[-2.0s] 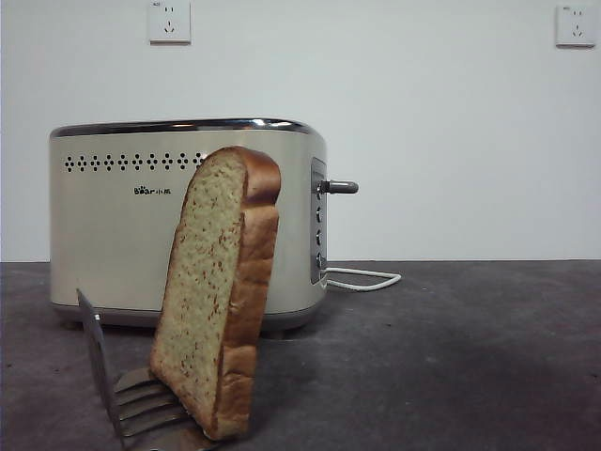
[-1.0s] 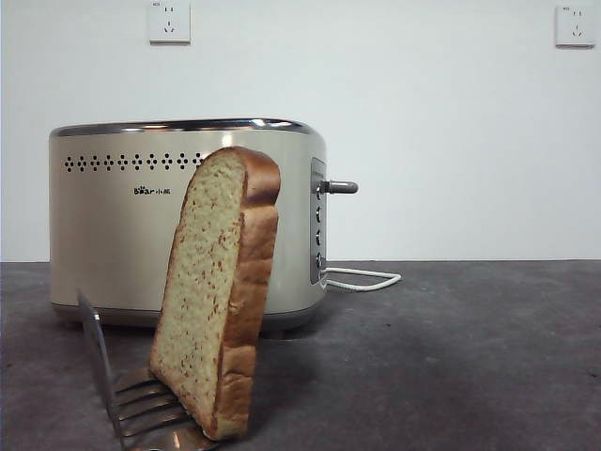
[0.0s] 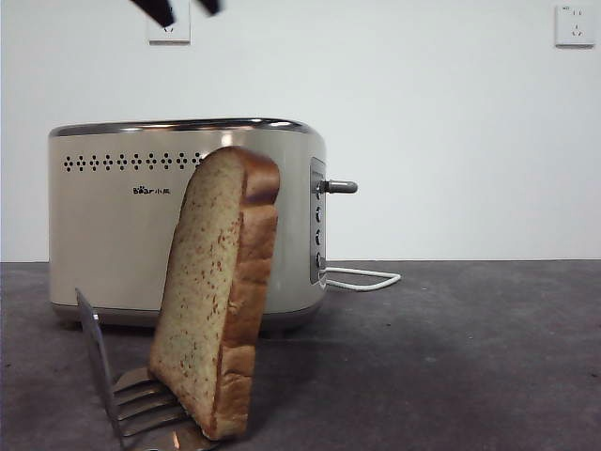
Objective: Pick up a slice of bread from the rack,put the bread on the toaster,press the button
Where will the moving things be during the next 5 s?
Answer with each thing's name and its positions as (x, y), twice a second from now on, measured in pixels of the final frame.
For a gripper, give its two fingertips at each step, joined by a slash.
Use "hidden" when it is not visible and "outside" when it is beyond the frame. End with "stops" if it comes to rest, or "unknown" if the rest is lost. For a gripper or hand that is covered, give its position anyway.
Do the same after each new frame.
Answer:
slice of bread: (214, 293) (214, 293) (213, 293) (202, 289) (193, 278) (153, 121) (150, 5) (180, 0) (197, 5) (192, 20) (177, 46)
left gripper: (168, 25)/(214, 14) (133, 131)/(282, 108) (131, 207)/(263, 184) (153, 218)/(213, 193) (163, 211)/(191, 194) (107, 71)/(132, 60) outside outside outside outside (153, 6)/(160, 5)

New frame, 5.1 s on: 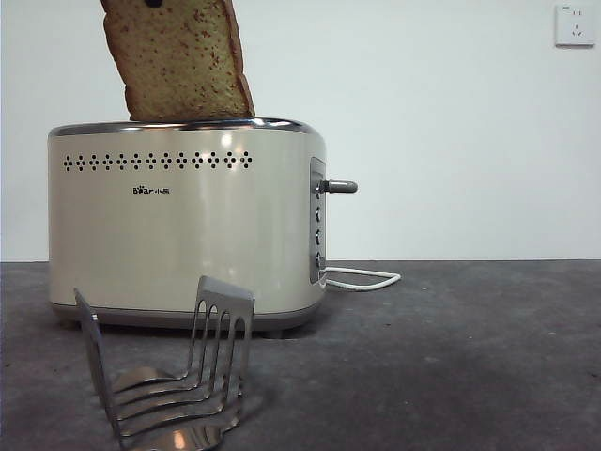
slice of bread: (173, 54) (171, 69) (174, 94) (179, 143) (169, 154) (170, 151) (170, 151) (170, 151) (170, 151) (170, 153) (171, 167)
grey toaster lever: (340, 187) (340, 187) (340, 187) (340, 188) (340, 191) (340, 191) (340, 191) (340, 191) (340, 191) (340, 193) (340, 207)
left gripper: (153, 6)/(160, 5) (154, 24)/(161, 22) (159, 66)/(165, 63) (171, 111)/(178, 105) (174, 121)/(189, 112) outside outside outside outside outside outside
right gripper: outside outside outside outside outside outside (482, 60)/(485, 67) (416, 105)/(418, 110) (363, 127)/(366, 132) (346, 173)/(349, 177) (345, 196)/(348, 200)

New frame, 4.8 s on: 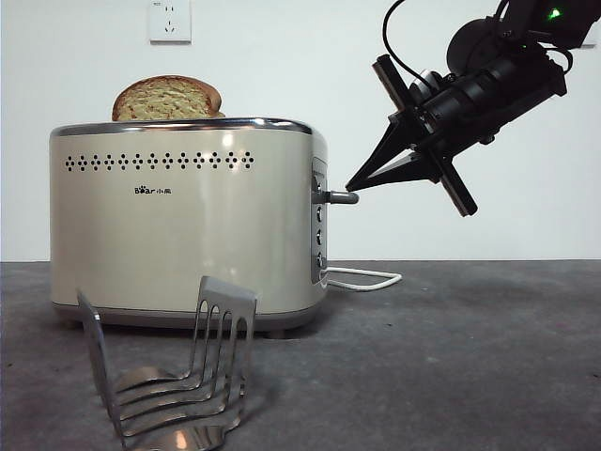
slice of bread: (171, 157) (172, 184) (172, 197) (172, 197) (172, 197) (169, 165) (168, 148) stops
grey toaster lever: (340, 197) (340, 223) (340, 244) (340, 244) (340, 244) (340, 207) (340, 187) stops
right gripper: (346, 186)/(348, 191) (345, 213)/(347, 217) (343, 234)/(346, 238) (344, 235)/(346, 239) (342, 234)/(346, 238) outside outside outside outside outside outside

